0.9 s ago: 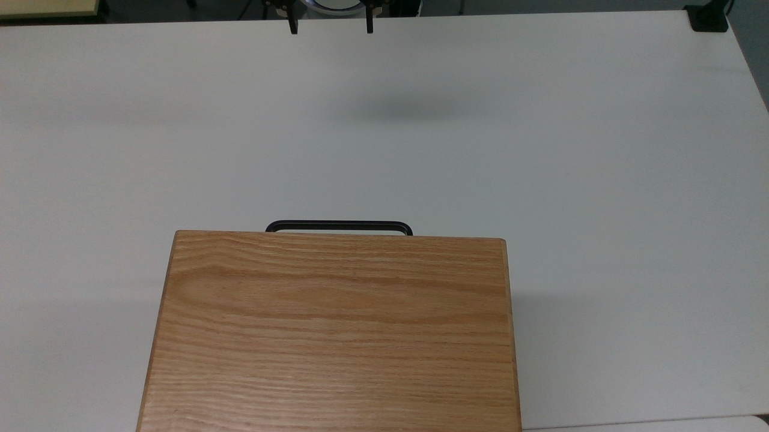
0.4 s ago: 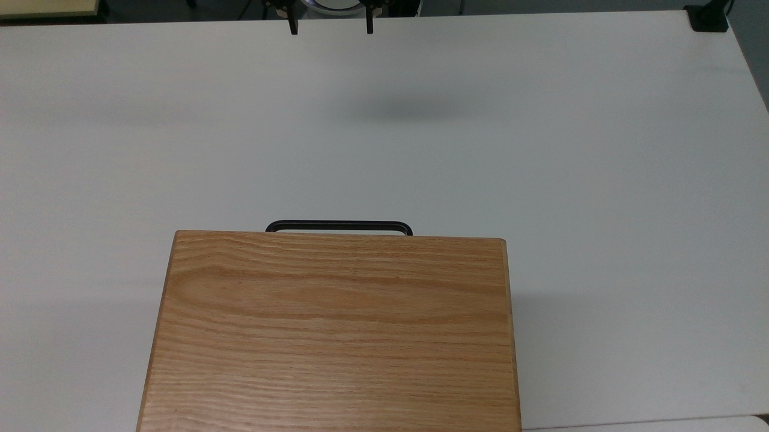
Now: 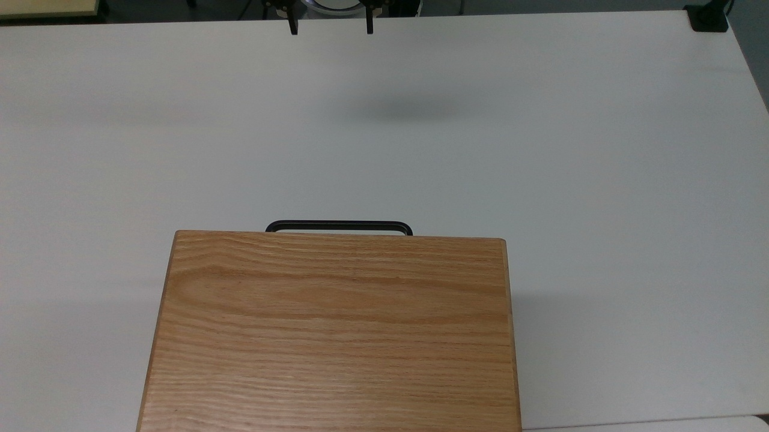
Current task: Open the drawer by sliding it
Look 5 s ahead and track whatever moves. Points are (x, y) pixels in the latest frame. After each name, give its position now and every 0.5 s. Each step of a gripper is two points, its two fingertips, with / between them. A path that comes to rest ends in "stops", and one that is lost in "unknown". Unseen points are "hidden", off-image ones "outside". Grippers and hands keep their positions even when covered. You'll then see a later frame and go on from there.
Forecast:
wooden drawer with black handle: (338, 331) (338, 331) (338, 331) (338, 331) (338, 331) (338, 331) (338, 331) (338, 331) (338, 331) (339, 298) (342, 253)
gripper: (300, 29)/(368, 28) (300, 29)/(368, 28) (300, 29)/(368, 29) (309, 38)/(368, 56) (340, 94)/(366, 114) (338, 161)/(348, 177) (311, 191)/(316, 209) (312, 216)/(316, 236) (313, 228)/(315, 234) (316, 199)/(318, 206) (318, 157)/(321, 164)

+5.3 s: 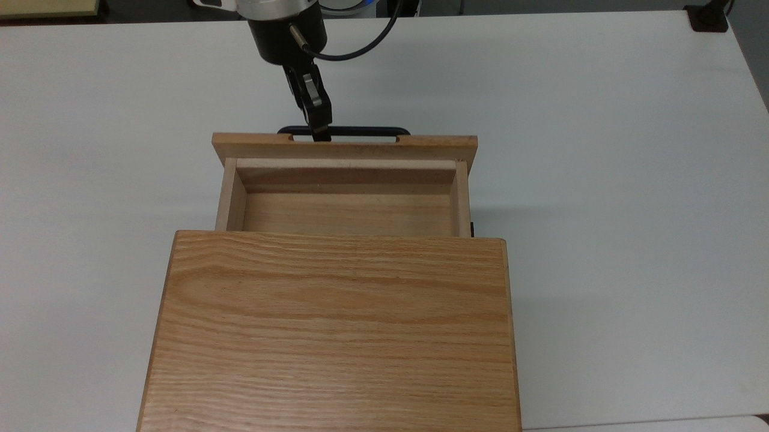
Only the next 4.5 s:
wooden drawer with black handle: (344, 228) (345, 202) (346, 178) (347, 166) stops
gripper: (320, 132)/(324, 140) (323, 108)/(326, 115) (323, 86)/(327, 93) (320, 71)/(326, 81) (305, 34)/(335, 72) (300, 18)/(347, 45) (276, 10)/(343, 22) (278, 22)/(346, 33) (272, 24)/(340, 35) (271, 18)/(340, 25)

